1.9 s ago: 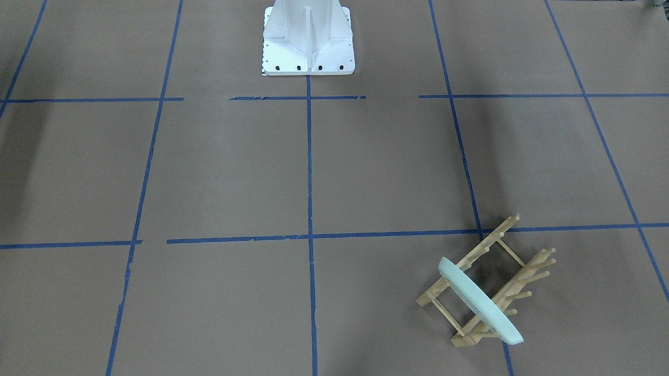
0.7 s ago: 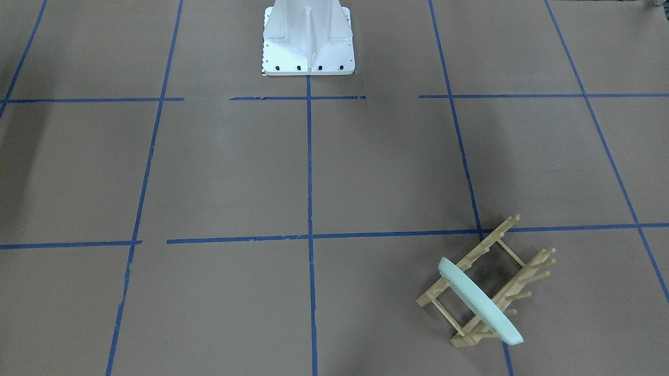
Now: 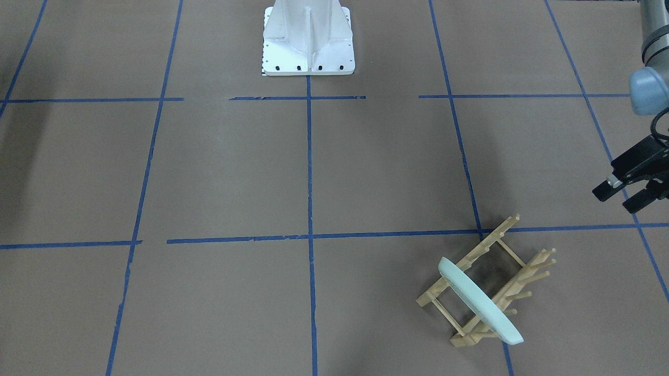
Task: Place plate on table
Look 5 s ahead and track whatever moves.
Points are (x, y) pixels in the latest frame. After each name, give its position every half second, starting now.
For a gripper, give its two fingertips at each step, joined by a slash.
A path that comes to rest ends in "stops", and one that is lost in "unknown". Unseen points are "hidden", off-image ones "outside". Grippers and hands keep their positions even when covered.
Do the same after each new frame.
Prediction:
light green plate: (480, 301) (480, 301) (480, 301) (480, 301) (480, 301) (497, 299) (516, 298) (535, 294) (553, 278) (539, 228) (522, 186)
robot's left gripper: (626, 209)/(597, 196) (531, 232)/(511, 229) (498, 270)/(482, 276) (482, 293)/(466, 303) (474, 302)/(469, 304) (480, 300)/(479, 301) (502, 296)/(501, 296) (544, 289)/(544, 289) (565, 269)/(565, 269) (556, 200)/(555, 199) (507, 164)/(505, 163)

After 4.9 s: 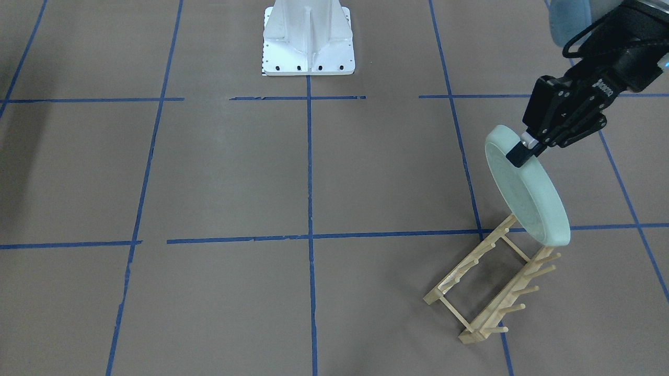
light green plate: (527, 186) (492, 189) (467, 188) (443, 187) (421, 187) (415, 195) stops
robot's left gripper: (516, 164)/(514, 164) (453, 167)/(451, 167) (405, 167)/(403, 167) (390, 172)/(388, 171) (387, 178)/(385, 177) (391, 176)/(367, 172) (412, 170)/(370, 164) (491, 181)/(442, 174) (631, 175)/(585, 164) outside outside

